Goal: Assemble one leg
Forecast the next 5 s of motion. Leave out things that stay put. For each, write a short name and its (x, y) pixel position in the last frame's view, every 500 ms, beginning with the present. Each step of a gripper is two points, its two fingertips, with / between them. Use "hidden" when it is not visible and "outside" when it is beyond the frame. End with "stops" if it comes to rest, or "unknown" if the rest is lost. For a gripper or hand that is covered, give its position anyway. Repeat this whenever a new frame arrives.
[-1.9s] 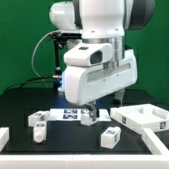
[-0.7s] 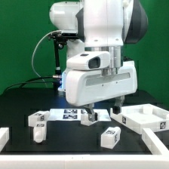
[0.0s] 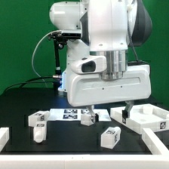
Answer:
white table leg with tags: (111, 138) (111, 138) (111, 138) (95, 131) (86, 127) (73, 116) (68, 112) (64, 116) (62, 117) stops
gripper: (98, 121)/(123, 118) (101, 129)/(126, 127) (104, 138)/(123, 136) (108, 137)/(119, 136) (80, 127)/(90, 125) (71, 120)/(82, 119) (63, 112)/(73, 112) (53, 115)/(63, 115) (57, 117)/(66, 117) (63, 92)/(84, 90) (87, 91)/(108, 91)

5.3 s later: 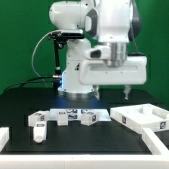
white square tabletop: (144, 118) (144, 118) (144, 118) (143, 115) (142, 107) (140, 99) (133, 95) (125, 105) (119, 119) (119, 129) (119, 139)
gripper: (98, 96)/(119, 96) (113, 112)/(133, 110) (118, 123)/(138, 120) (123, 123)/(132, 122) (123, 119)/(125, 119) (112, 95)/(114, 95) (101, 95)/(103, 95) (99, 96)/(101, 96) (84, 120)/(86, 120) (83, 123)/(85, 123) (77, 140)/(79, 140)

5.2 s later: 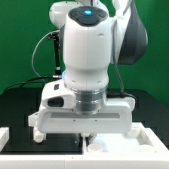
gripper: (82, 145)/(84, 145) (82, 148)/(84, 148) (73, 130)/(98, 130) (72, 129)/(100, 130) (63, 113)/(89, 112) (59, 112)/(84, 112) (63, 104)/(87, 106) (54, 104)/(77, 102) (51, 109)/(73, 108) (51, 112)/(73, 110) (52, 118)/(74, 117)

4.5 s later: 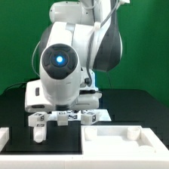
white table leg with tags: (62, 117) (62, 117) (64, 116) (69, 105) (82, 96) (97, 93) (112, 90) (127, 95) (135, 100) (138, 106) (142, 111)
gripper: (51, 112)/(73, 110) (52, 118)/(74, 117) (59, 117)/(68, 117) (67, 96)/(76, 95) (69, 98)/(79, 97) (80, 83)/(91, 82) (105, 83)/(117, 82) (106, 83)/(118, 83) (129, 92)/(142, 92) (129, 97)/(142, 96) (136, 103)/(149, 102)

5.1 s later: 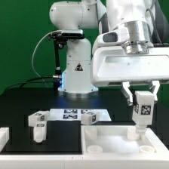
white table leg with tags: (143, 112) (148, 123) (149, 126) (149, 129) (149, 132) (149, 132) (149, 132) (149, 133) (149, 133) (148, 133) (147, 133)
gripper: (136, 103)/(149, 102) (141, 114)/(154, 114) (143, 119)/(155, 118) (142, 125)/(154, 125) (142, 125)/(154, 125) (137, 121)/(167, 117) (138, 129)/(162, 126) (143, 128)/(157, 128) (145, 127)/(155, 131) (144, 126)/(160, 133) (135, 128)/(166, 130)

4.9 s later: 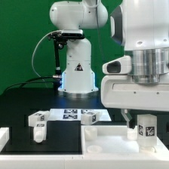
gripper: (135, 128)/(166, 131) (138, 130)/(167, 128) (143, 130)/(158, 130) (140, 131)/(152, 133) (139, 130)/(148, 134) (132, 128)/(162, 131) (136, 129)/(165, 128) (142, 130)/(156, 130) (142, 129)/(152, 132) (142, 129)/(150, 133) (132, 129)/(163, 134)

